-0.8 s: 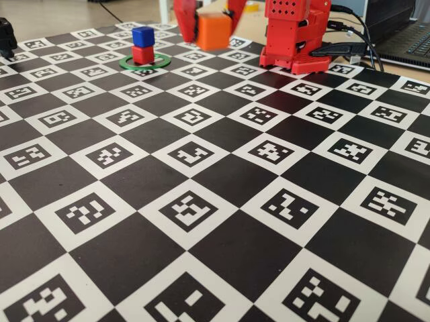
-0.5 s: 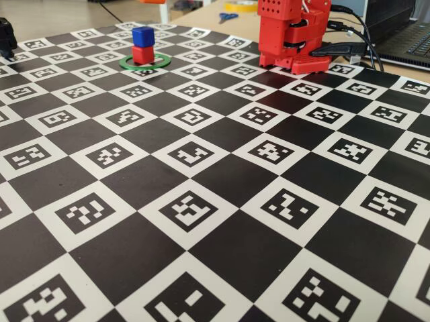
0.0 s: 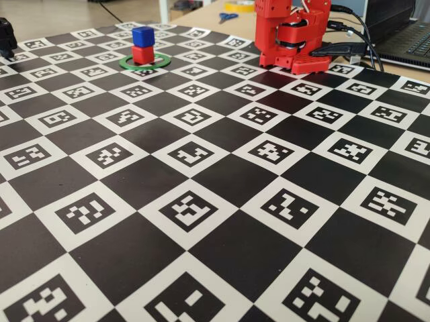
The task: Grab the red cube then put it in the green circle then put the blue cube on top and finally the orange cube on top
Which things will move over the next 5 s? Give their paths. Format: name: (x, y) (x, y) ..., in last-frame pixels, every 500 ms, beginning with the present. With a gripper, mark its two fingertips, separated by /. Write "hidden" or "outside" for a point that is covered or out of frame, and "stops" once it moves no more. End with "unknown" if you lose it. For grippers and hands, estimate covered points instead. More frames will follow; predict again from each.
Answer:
orange cube: hidden hidden hidden (135, 1) (146, 8) (146, 11) (144, 14) (143, 17) stops
red robot gripper: outside outside outside (122, 3)/(142, 0) (134, 15)/(154, 8) (133, 19)/(154, 13) (132, 22)/(152, 16) (131, 25)/(152, 19) (126, 27)/(152, 21) (115, 26)/(153, 21) (110, 23)/(160, 20)

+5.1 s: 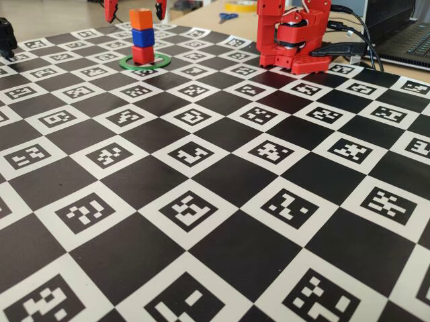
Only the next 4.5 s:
red robot gripper: (110, 23)/(161, 19) outside outside outside outside (217, 12)/(220, 13) (226, 52)/(230, 53) (231, 78)/(236, 79) stops

